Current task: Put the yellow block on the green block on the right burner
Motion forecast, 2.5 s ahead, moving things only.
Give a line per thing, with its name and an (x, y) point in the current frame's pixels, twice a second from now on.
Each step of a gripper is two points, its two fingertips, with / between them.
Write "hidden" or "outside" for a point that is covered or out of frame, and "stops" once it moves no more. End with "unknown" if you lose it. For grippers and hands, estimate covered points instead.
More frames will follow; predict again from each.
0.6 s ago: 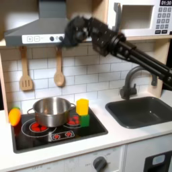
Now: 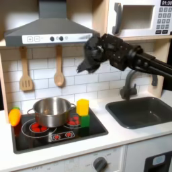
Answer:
gripper: (87, 67)/(87, 67) (99, 95)/(99, 95) (103, 113)/(103, 113) (101, 114)/(107, 113) (96, 114)/(110, 111) (96, 114)/(110, 111)

